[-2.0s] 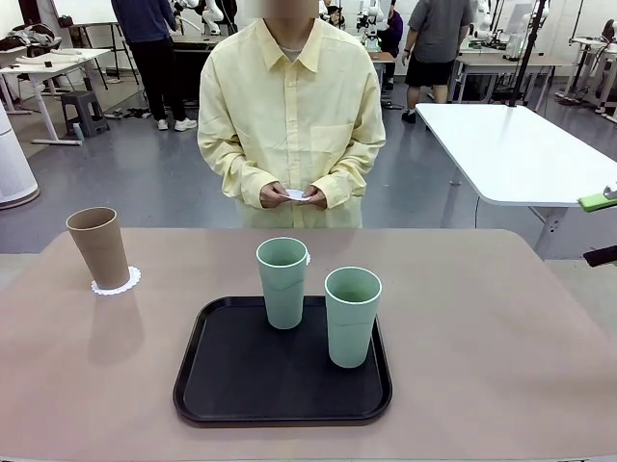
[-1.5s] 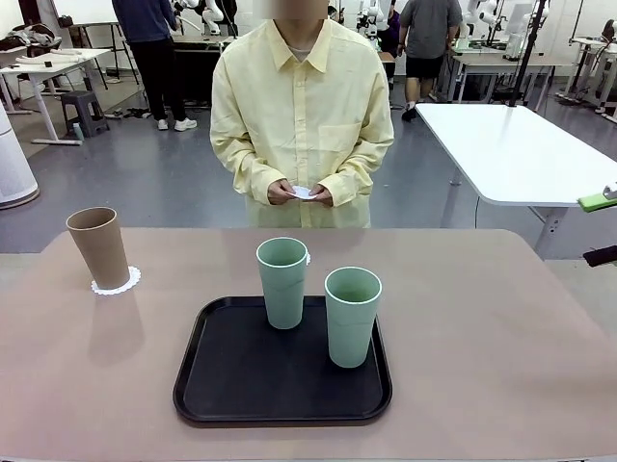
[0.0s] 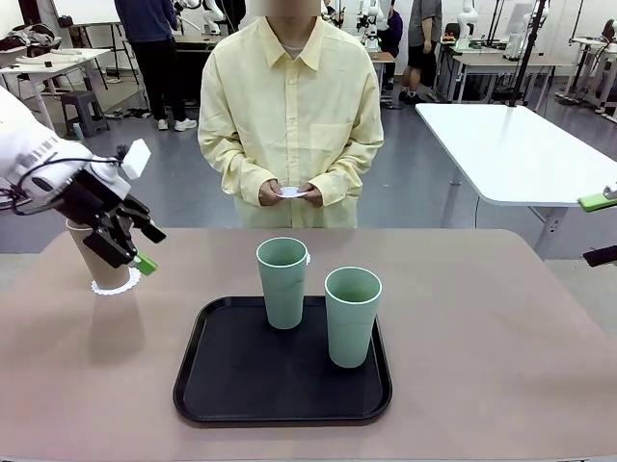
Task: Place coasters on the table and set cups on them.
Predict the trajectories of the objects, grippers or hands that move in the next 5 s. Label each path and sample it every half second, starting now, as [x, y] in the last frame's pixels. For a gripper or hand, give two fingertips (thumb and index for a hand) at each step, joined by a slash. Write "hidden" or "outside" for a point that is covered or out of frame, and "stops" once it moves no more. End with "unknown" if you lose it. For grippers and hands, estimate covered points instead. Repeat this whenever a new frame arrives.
robot's left gripper: [151, 268]/[161, 238] [151, 264]/[161, 234] [205, 268]/[212, 239] [240, 260]/[242, 231] [223, 268]/[228, 242] [224, 264]/[228, 237] [225, 272]/[231, 246] [227, 283]/[234, 254] [241, 299]/[245, 267] [255, 312]/[258, 279] [265, 305]/[266, 275]

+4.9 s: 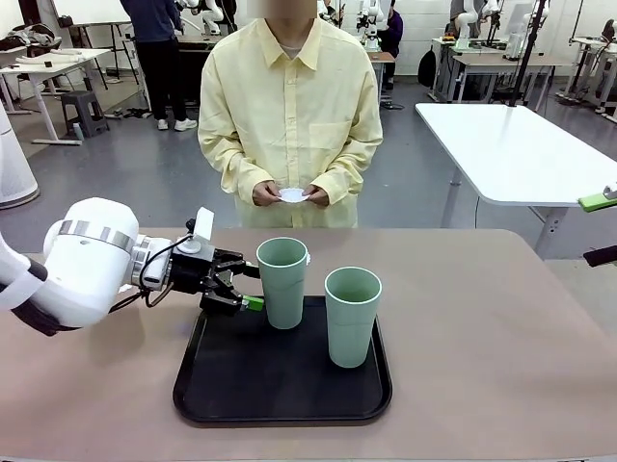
green plastic cup: [282, 282] [282, 282] [284, 283] [287, 285] [288, 283] [281, 234] [276, 193] [279, 187] [302, 196] [297, 191] [286, 201]
robot's left gripper: [263, 306]/[264, 275] [272, 309]/[273, 281] [281, 313]/[282, 285] [294, 313]/[296, 291] [299, 304]/[300, 294] [290, 274]/[291, 250] [287, 222]/[285, 203] [289, 215]/[285, 197] [312, 217]/[305, 205] [306, 212]/[303, 198] [294, 224]/[297, 210]

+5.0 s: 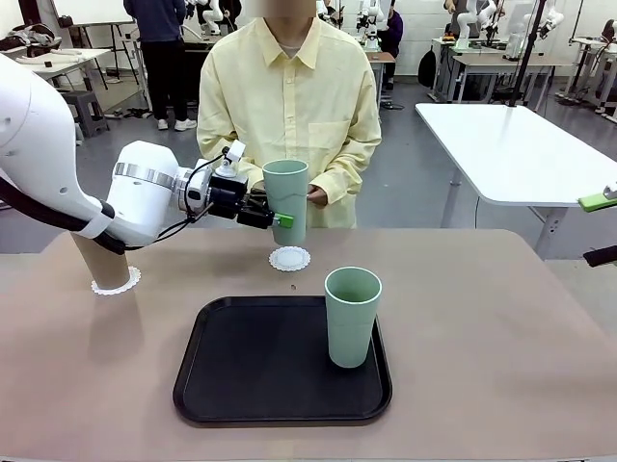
green plastic cup: [286, 201] [288, 203] [296, 211] [295, 215] [295, 217] [294, 218] [294, 222] [294, 225] stops
robot's left gripper: [294, 224]/[297, 210] [294, 226]/[297, 212] [303, 236]/[307, 219] [297, 239]/[304, 222] [295, 238]/[304, 222] [295, 243]/[304, 227] [295, 247]/[304, 231] stops

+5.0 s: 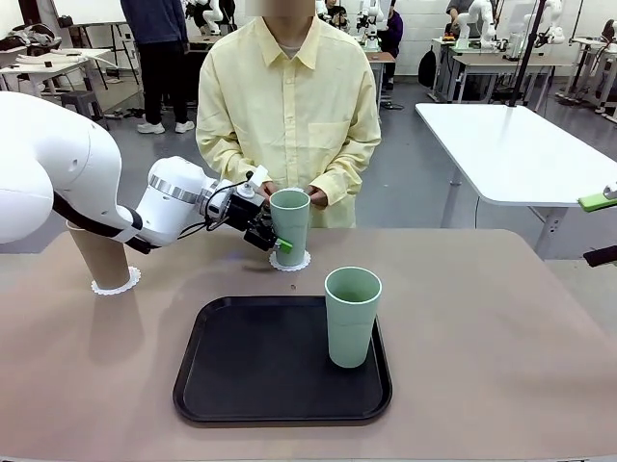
robot's left gripper: [292, 251]/[301, 232] [292, 248]/[301, 228] [286, 246]/[296, 225] [274, 247]/[284, 227] [263, 244]/[271, 223] [224, 203]/[226, 178] [167, 206]/[163, 182] [172, 210]/[168, 186] [173, 207]/[167, 183] [84, 203]/[52, 201] [15, 148]/[22, 189]

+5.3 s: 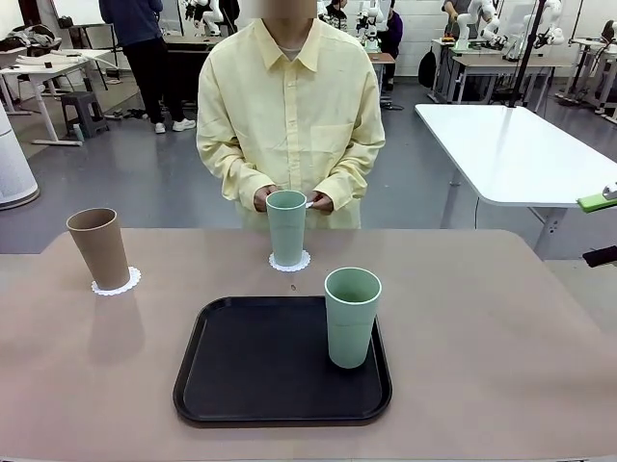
white paper coaster: [296, 202] [297, 205] [370, 240] [442, 275] [479, 292] stops
hand on the left: [282, 200]/[285, 206] [283, 202]/[286, 208] [283, 203]/[285, 209] [283, 203]/[284, 210] [282, 202]/[283, 209] [281, 200]/[283, 207] [278, 195]/[280, 204] [273, 195]/[276, 203] [270, 196]/[273, 204] [276, 200]/[277, 208] outside
hand on the right: [308, 200]/[306, 206] [307, 202]/[307, 208] [375, 232]/[378, 234] [444, 262]/[450, 261] [479, 279]/[487, 275] [407, 230]/[414, 234] [292, 194]/[290, 199] [265, 188]/[260, 193] [263, 188]/[259, 193] [269, 193]/[264, 197] outside
robot's right gripper: [588, 258]/[582, 206] [588, 258]/[582, 206] [588, 258]/[582, 206] [588, 258]/[582, 206] [588, 258]/[582, 206] [602, 234]/[586, 189] outside/[596, 172] [615, 196]/[590, 195] [611, 194]/[588, 196] [484, 183]/[485, 206] [443, 217]/[462, 236]

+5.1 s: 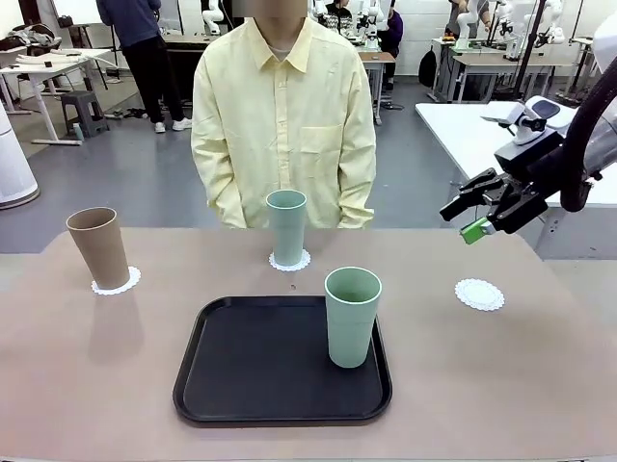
robot's right gripper: [444, 217]/[463, 236] [442, 214]/[460, 235] [426, 258]/[445, 288] [396, 268]/[414, 301] [394, 270]/[412, 303] [387, 280]/[405, 313] [371, 297]/[387, 331] [362, 304]/[379, 337] [356, 308]/[373, 341] [348, 313]/[366, 346] [338, 318]/[357, 351]

